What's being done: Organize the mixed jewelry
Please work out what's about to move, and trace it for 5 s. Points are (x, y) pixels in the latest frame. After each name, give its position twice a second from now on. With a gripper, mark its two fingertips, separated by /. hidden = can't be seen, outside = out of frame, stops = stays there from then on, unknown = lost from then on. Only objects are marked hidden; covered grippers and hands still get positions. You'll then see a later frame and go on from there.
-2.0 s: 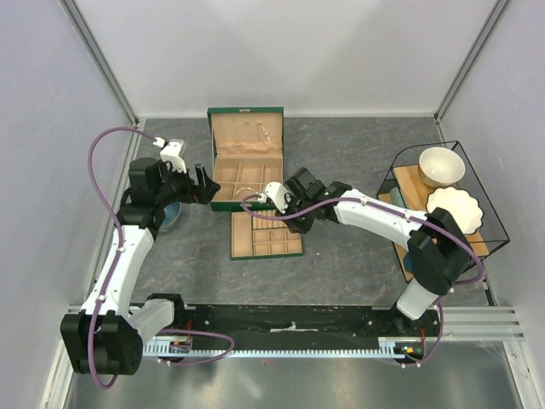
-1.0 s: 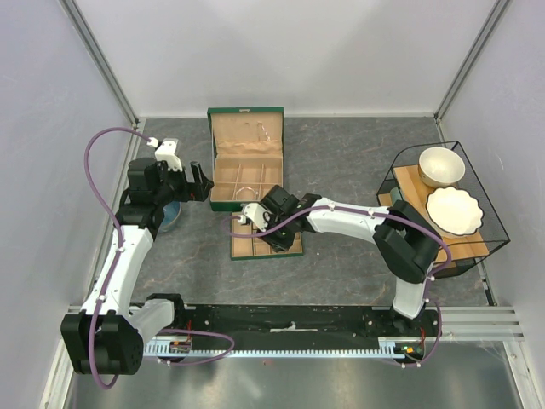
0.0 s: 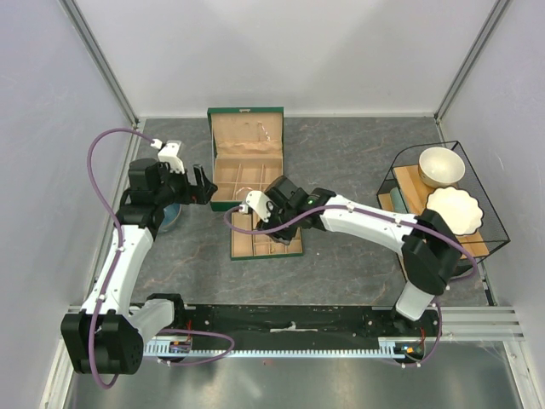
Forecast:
tan compartment tray with green rim: (267, 234) (267, 234) (267, 234) (267, 234) (267, 242) (269, 224) (257, 194) (249, 180) stops
robot's left gripper: (191, 184)/(215, 186) (214, 213)/(236, 218) (215, 231)/(237, 234) (227, 235)/(235, 236) (235, 236)/(235, 236) (237, 213)/(237, 213) (219, 192)/(219, 192) (219, 176)/(219, 176) stops
robot's right gripper: (275, 240)/(278, 230) (297, 214)/(304, 203) (304, 209)/(312, 199) (304, 212)/(311, 201) (304, 214)/(311, 204) (318, 199)/(327, 189) (323, 190)/(333, 181) (323, 195)/(333, 186) (323, 199)/(332, 190) (322, 201)/(331, 192) (321, 203)/(330, 194)

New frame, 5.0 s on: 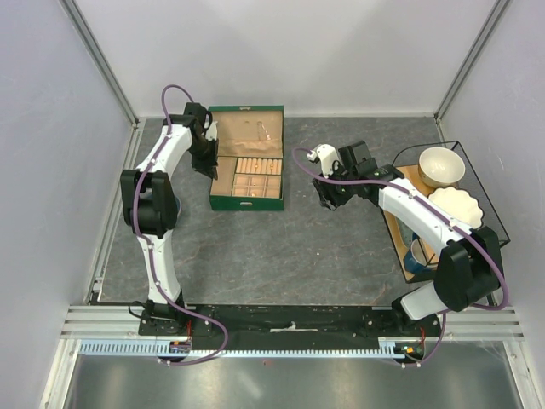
robot's left gripper: (216, 178)/(216, 178) (217, 182)/(217, 182) (214, 178)/(214, 178) (213, 172)/(213, 172) (214, 172)/(214, 172) (216, 178)/(216, 178) (216, 178)/(216, 178) (217, 177)/(217, 177) (217, 177)/(217, 176) (215, 176)/(220, 176) (204, 163)/(219, 164)
robot's right gripper: (321, 203)/(330, 194) (320, 204)/(329, 195) (320, 207)/(329, 198) (321, 210)/(329, 201) (320, 210)/(329, 201) (320, 211)/(329, 202) (321, 213)/(329, 204) (320, 214)/(329, 205) (320, 215)/(329, 206) (319, 215)/(328, 206) (319, 213)/(331, 200)

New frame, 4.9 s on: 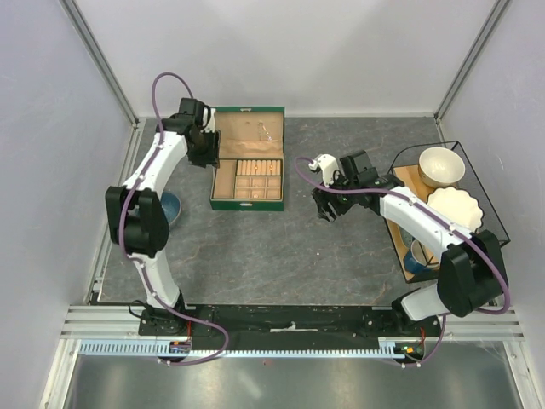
green jewelry box: (247, 158) (247, 158) (247, 158) (247, 158) (247, 161) (247, 166) (247, 175) (246, 183) stops
robot's left gripper: (207, 166)/(219, 166) (199, 135)/(223, 142) (211, 99)/(229, 120) (225, 102)/(236, 126) (227, 108)/(236, 132) (224, 122)/(233, 145) (223, 171)/(231, 191) (220, 185)/(231, 210) (226, 176)/(239, 200) (234, 179)/(247, 202) (231, 171)/(247, 193)
robot's right gripper: (319, 215)/(331, 202) (313, 199)/(330, 181) (311, 203)/(328, 185) (312, 208)/(328, 191) (313, 213)/(329, 196) (314, 212)/(330, 194) stops

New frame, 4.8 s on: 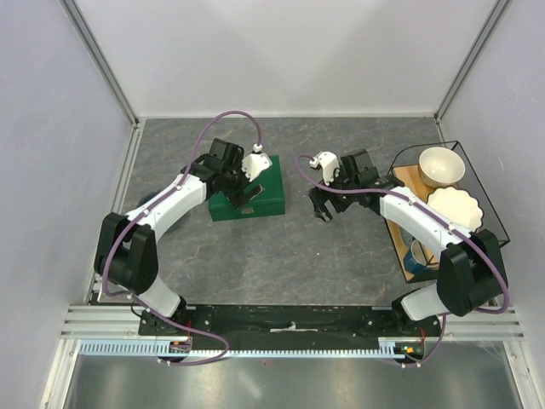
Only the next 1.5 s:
robot's left gripper: (234, 178)/(248, 200) (220, 151)/(243, 170) (160, 118)/(194, 124) (157, 102)/(192, 106)
robot's right gripper: (315, 214)/(332, 197) (321, 199)/(341, 182) (343, 117)/(374, 104) (359, 94)/(395, 85)

